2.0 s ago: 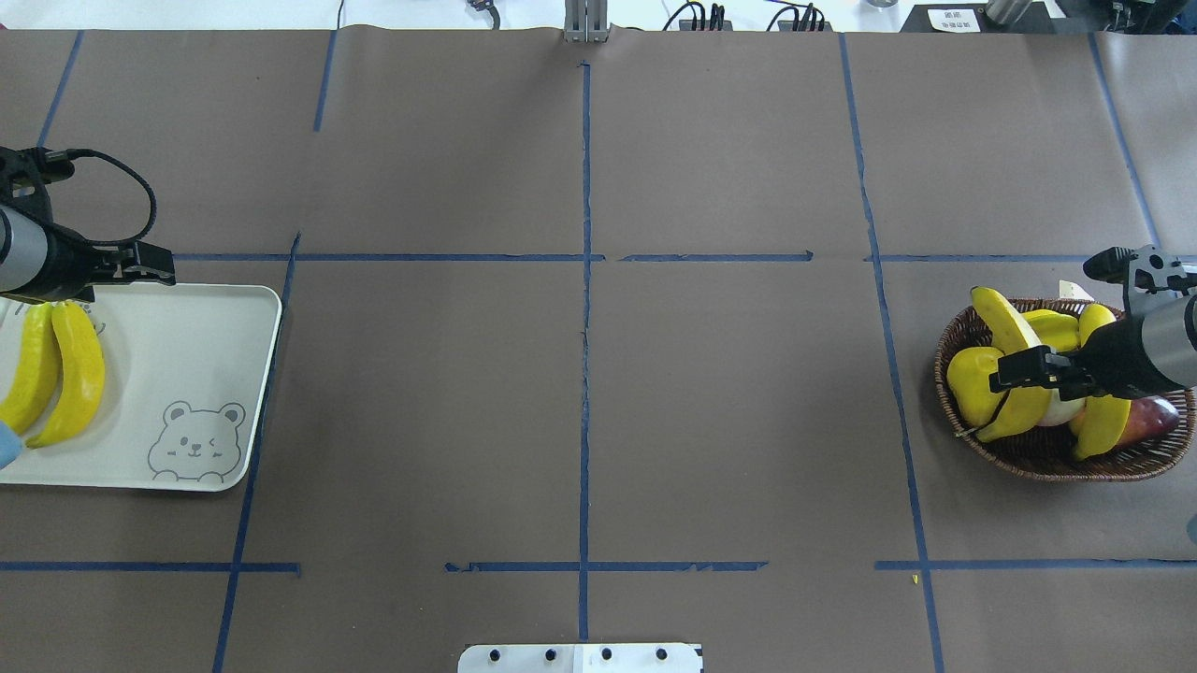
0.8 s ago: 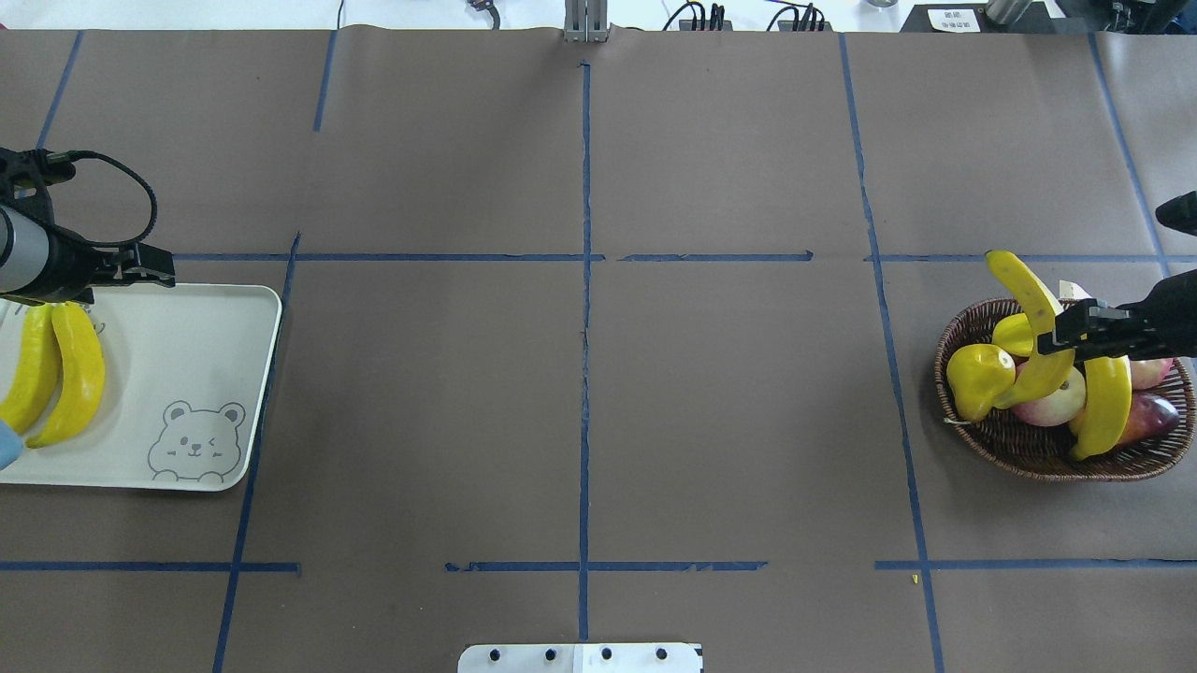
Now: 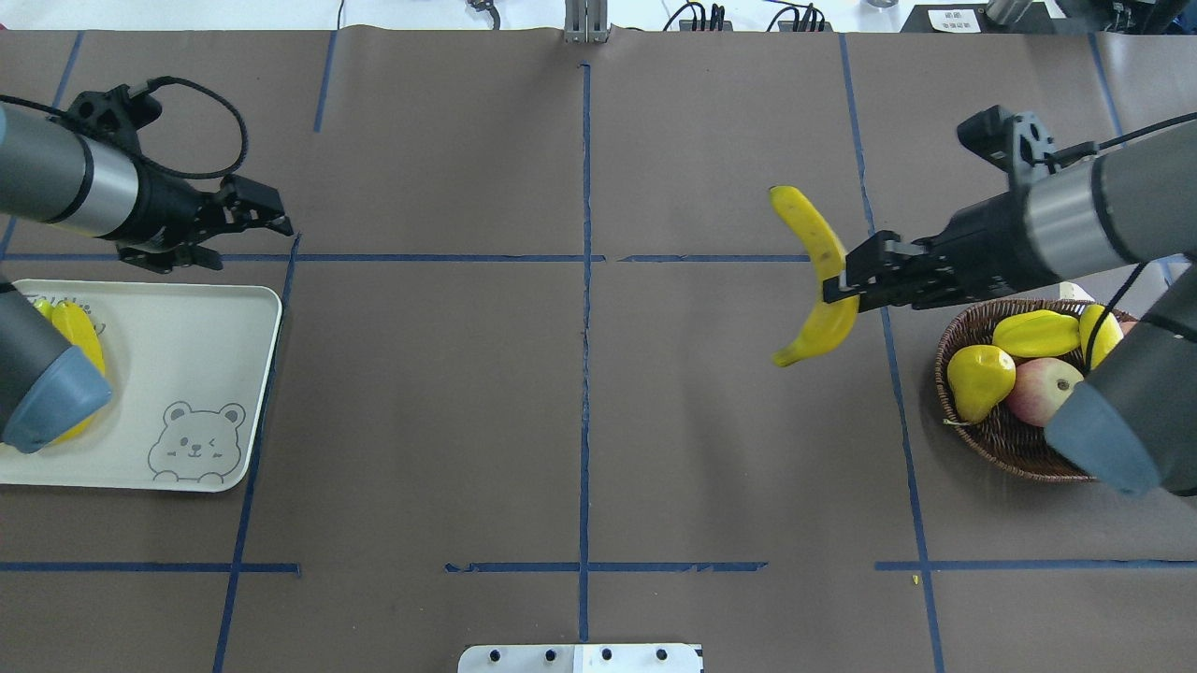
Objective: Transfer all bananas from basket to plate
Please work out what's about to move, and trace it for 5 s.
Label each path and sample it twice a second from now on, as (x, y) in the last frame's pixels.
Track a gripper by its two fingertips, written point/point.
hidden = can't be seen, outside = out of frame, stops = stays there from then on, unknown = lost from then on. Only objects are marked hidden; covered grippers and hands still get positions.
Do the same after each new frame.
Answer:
yellow banana: (821, 275) (675, 319) (604, 350) (594, 362) (596, 365) (598, 367) (591, 365) (496, 355) (304, 351) (163, 366) (133, 372)
robot's left gripper: (223, 261)/(288, 229) (405, 280)/(463, 225) (497, 324)/(558, 267) (540, 332)/(601, 276) (558, 344)/(614, 293) (582, 330)/(603, 311) (579, 327)/(599, 309) (511, 311)/(532, 295) (294, 315)/(318, 306) (161, 331)/(188, 325) (137, 342)/(163, 336)
robot's right gripper: (825, 294)/(851, 302) (673, 343)/(702, 349) (603, 376)/(634, 380) (591, 384)/(622, 388) (592, 382)/(623, 386) (596, 385)/(626, 389) (585, 384)/(644, 392) (591, 377)/(662, 387) (628, 361)/(698, 373) (638, 356)/(707, 369) (639, 356)/(709, 369)

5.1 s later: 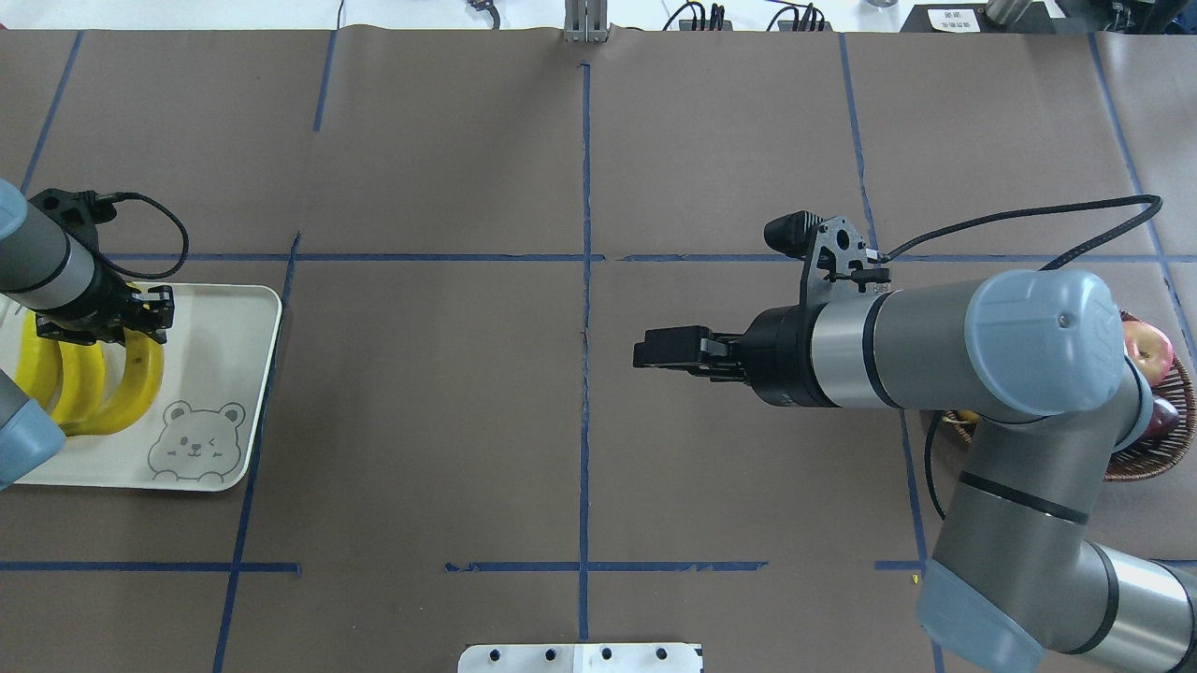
yellow banana: hidden hidden hidden (1104, 381) (1104, 381) (1104, 381) (1115, 374) (1134, 362) (1135, 346) (994, 297) (854, 261)
robot's left gripper: (135, 343)/(161, 337) (115, 344)/(169, 333) (137, 322)/(211, 308) (170, 301)/(244, 286) (189, 294)/(262, 273) (197, 291)/(269, 267) (198, 290)/(271, 266) (199, 291)/(271, 268) (199, 293)/(272, 270) (207, 299)/(280, 276) (297, 299)/(365, 270)
robot's right gripper: (639, 356)/(709, 369) (640, 355)/(710, 369) (686, 323)/(757, 341) (869, 328)/(942, 341) (1034, 378)/(1116, 384) (1078, 402)/(1162, 406) (1078, 405)/(1161, 410) (1086, 401)/(1141, 404) (1149, 357)/(1183, 359) (1080, 282)/(1108, 284) (832, 265)/(860, 269)

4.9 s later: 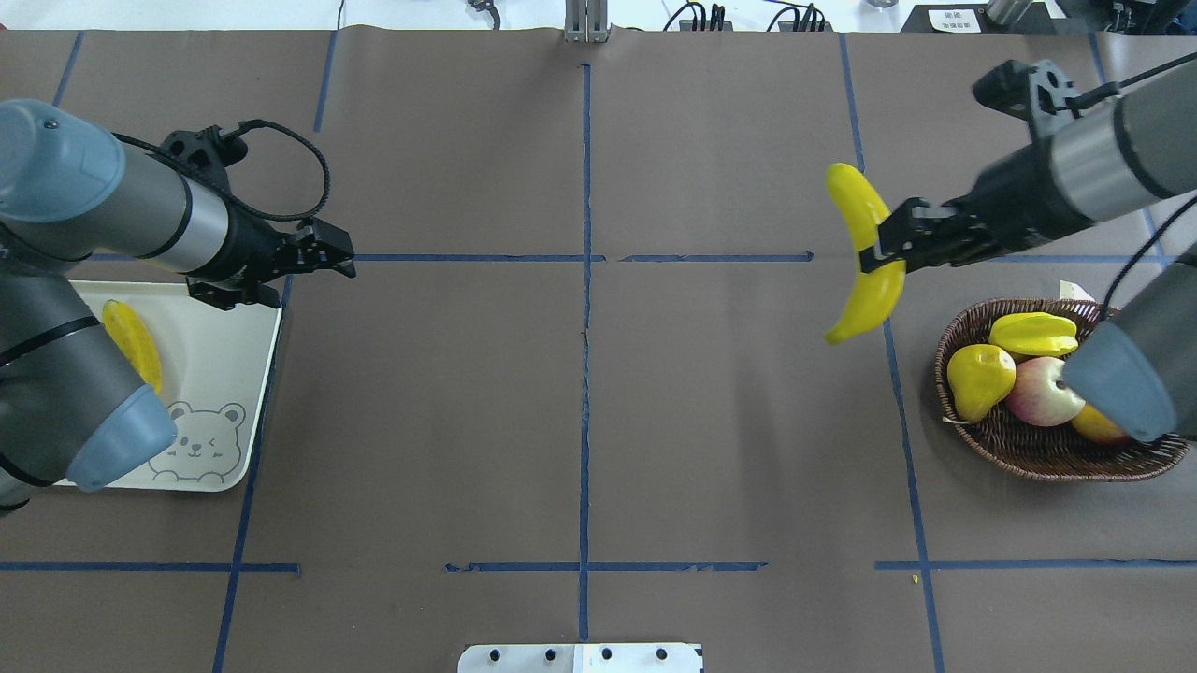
yellow banana: (872, 254) (741, 301) (610, 349) (574, 366) (573, 366) (568, 361) (534, 343) (360, 326) (203, 362) (164, 373) (178, 372)
robot's left gripper: (278, 298)/(346, 271) (401, 301)/(457, 254) (484, 311)/(540, 256) (538, 323)/(596, 270) (560, 338)/(614, 291) (576, 321)/(599, 301) (548, 303)/(571, 283) (369, 282)/(392, 265) (202, 328)/(228, 316) (169, 339)/(195, 329) (178, 343)/(214, 330)
robot's right gripper: (866, 265)/(893, 268) (649, 315)/(677, 322) (571, 374)/(601, 380) (563, 383)/(593, 389) (562, 382)/(592, 388) (560, 379)/(594, 385) (549, 369)/(621, 384) (568, 350)/(639, 369) (606, 345)/(674, 364) (621, 345)/(688, 365) (629, 335)/(696, 355)

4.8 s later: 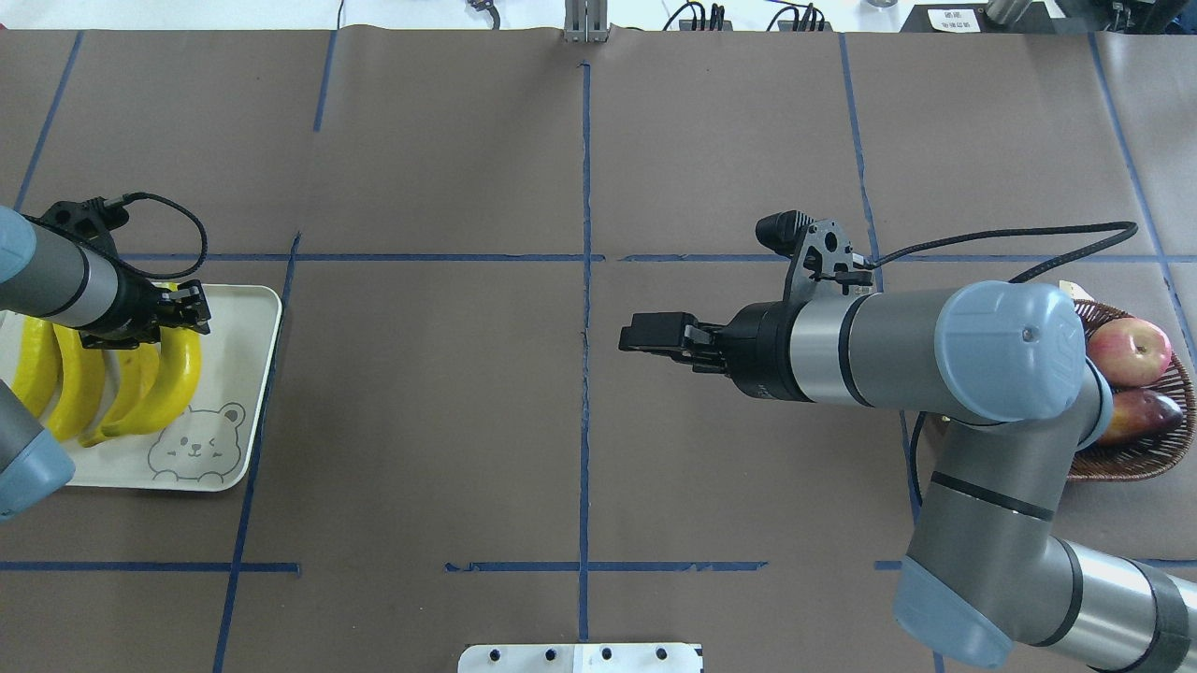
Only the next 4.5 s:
yellow banana: (170, 372) (190, 373) (204, 374) stops
robot's left gripper: (176, 338)/(204, 328) (164, 349)/(228, 326) (117, 312)/(192, 295) outside/(11, 246) outside outside outside stops
robot's right gripper: (625, 340)/(692, 360) (641, 322)/(709, 344) (759, 275)/(836, 286) (1025, 222)/(1100, 207) outside outside outside outside outside outside

